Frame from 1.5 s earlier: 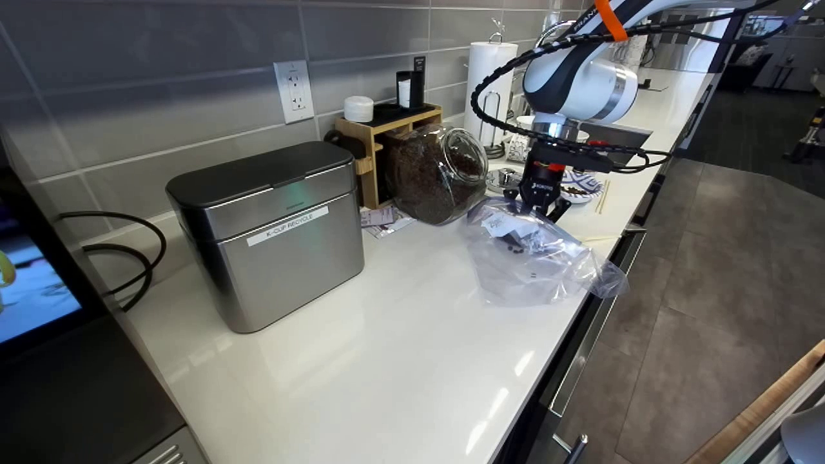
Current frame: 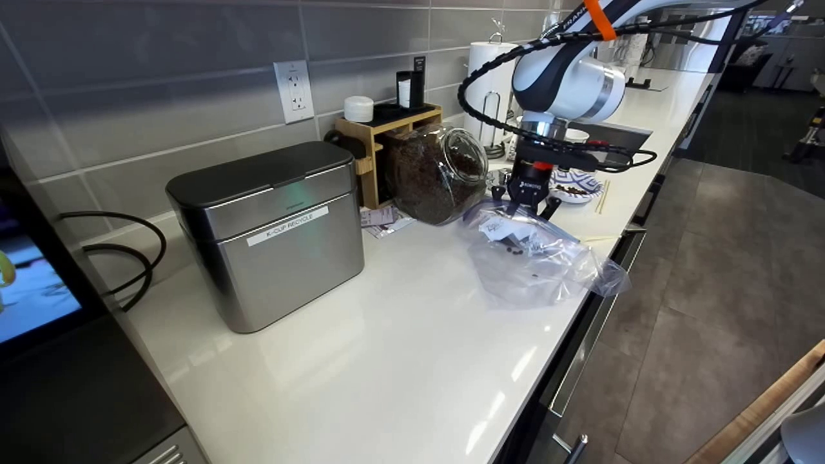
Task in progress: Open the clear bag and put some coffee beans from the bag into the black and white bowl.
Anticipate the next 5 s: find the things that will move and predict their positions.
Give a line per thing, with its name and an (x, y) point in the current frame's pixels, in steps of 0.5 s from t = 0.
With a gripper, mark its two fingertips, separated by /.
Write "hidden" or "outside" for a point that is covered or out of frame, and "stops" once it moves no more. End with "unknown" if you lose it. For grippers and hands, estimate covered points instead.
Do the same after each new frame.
gripper: (523, 241)/(505, 238) (514, 242)/(512, 241) (514, 240)/(512, 240) (520, 220)/(518, 220) (548, 179)/(546, 178) (579, 160)/(577, 160) (577, 158)/(575, 158) (586, 161)/(568, 156) (598, 144)/(566, 137) (617, 113)/(593, 109) (649, 88)/(638, 93)

